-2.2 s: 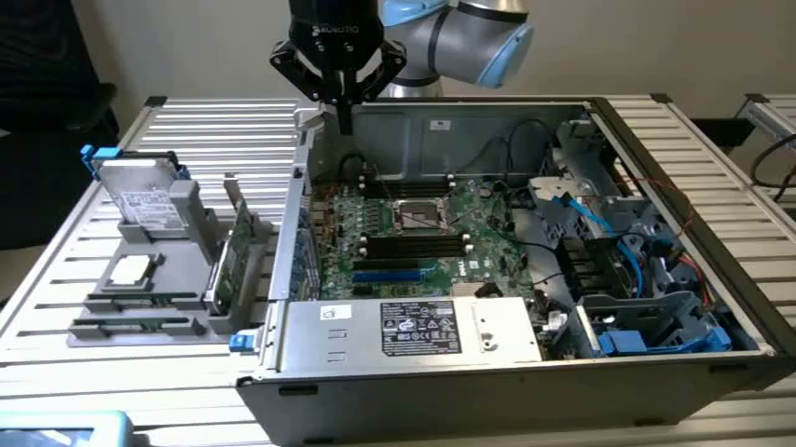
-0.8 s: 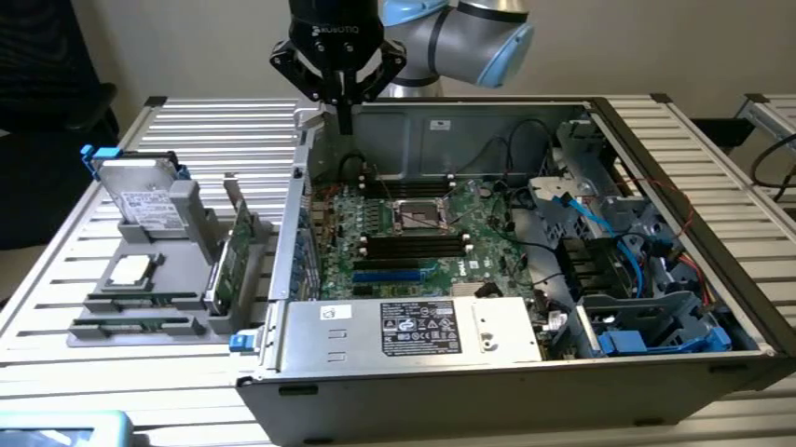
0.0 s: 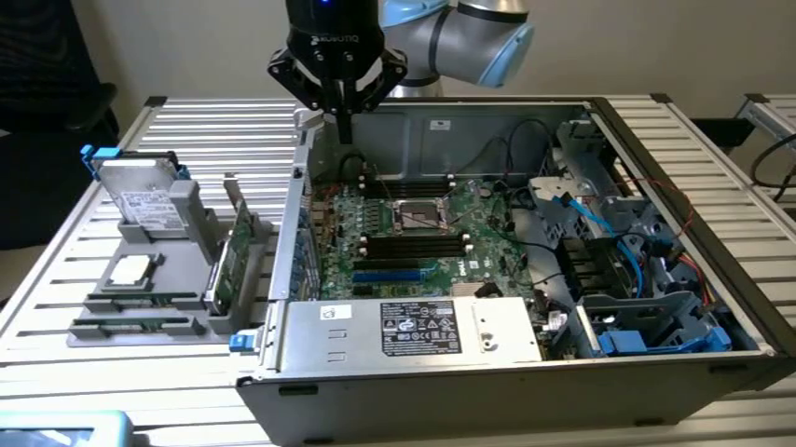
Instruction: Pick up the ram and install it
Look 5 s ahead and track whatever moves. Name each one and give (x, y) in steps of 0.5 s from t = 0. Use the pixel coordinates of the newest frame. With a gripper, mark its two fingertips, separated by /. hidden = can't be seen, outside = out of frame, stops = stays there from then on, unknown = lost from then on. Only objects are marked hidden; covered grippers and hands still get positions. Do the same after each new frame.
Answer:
gripper: (346, 139)/(346, 139) (340, 141)/(340, 141) (328, 143)/(328, 143) (314, 146)/(314, 146) (299, 150)/(299, 150) (284, 155)/(284, 155) (269, 160)/(269, 160) (258, 168)/(258, 168) (248, 178)/(247, 178) (237, 189)/(237, 189) (225, 199)/(224, 199)

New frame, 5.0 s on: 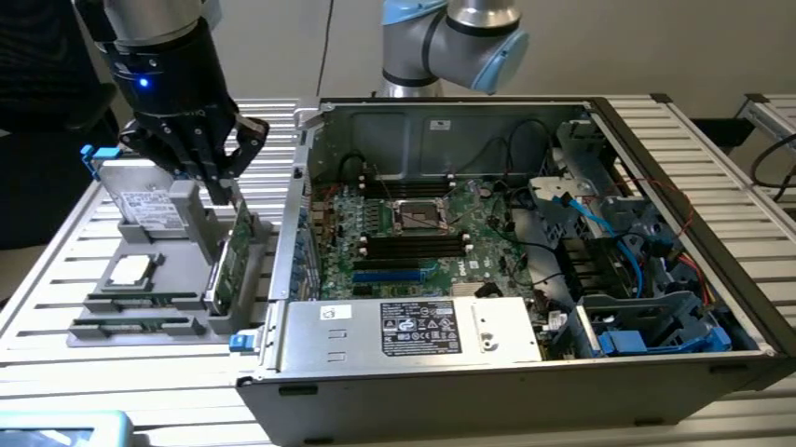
gripper: (225, 199)/(224, 199) (211, 208)/(210, 208) (193, 217)/(192, 217) (177, 223)/(176, 223) (162, 228)/(161, 228) (146, 232)/(145, 232) (130, 236)/(130, 236) (115, 237)/(115, 237) (109, 237)/(108, 237) stops

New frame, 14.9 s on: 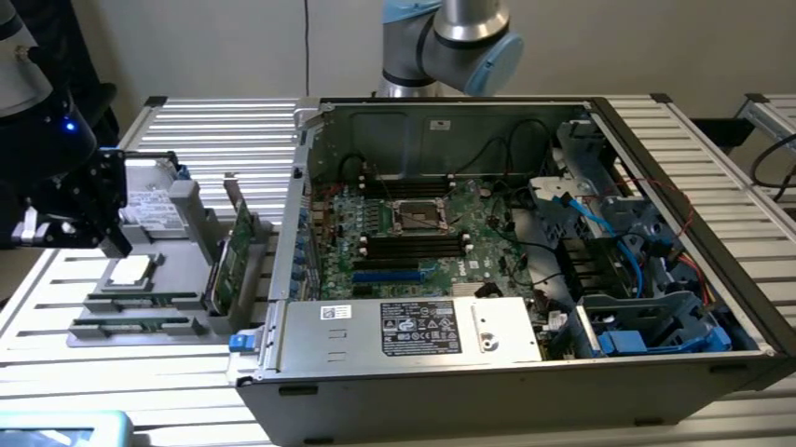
gripper: (119, 254)/(119, 255) (120, 254)/(119, 254) (118, 254)/(117, 255) (116, 254)/(116, 255) (117, 253)/(115, 257) (122, 249)/(114, 267) (118, 254)/(109, 273) (117, 260)/(108, 279) (119, 268)/(110, 288) (122, 278)/(113, 298) (130, 284)/(121, 304)

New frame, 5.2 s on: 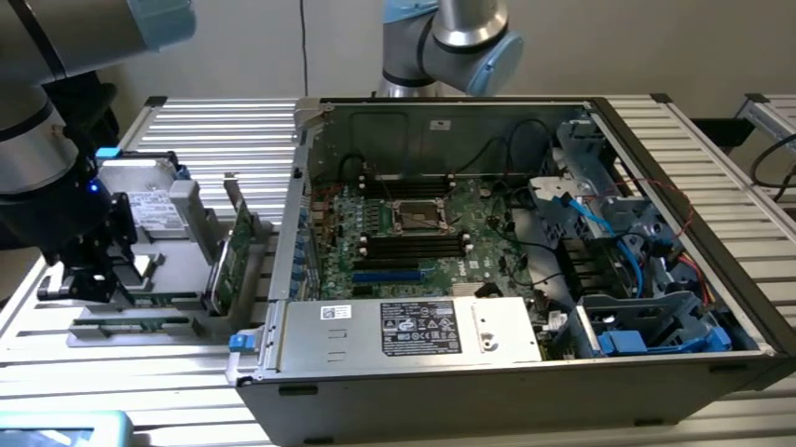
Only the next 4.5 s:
gripper: (132, 287)/(124, 307) (135, 295)/(126, 315) (138, 300)/(129, 321) (142, 304)/(134, 324) (145, 308)/(137, 328) (147, 312)/(140, 332) (149, 314)/(141, 334) (149, 315)/(142, 335) (148, 317)/(143, 333) (144, 322)/(143, 324)

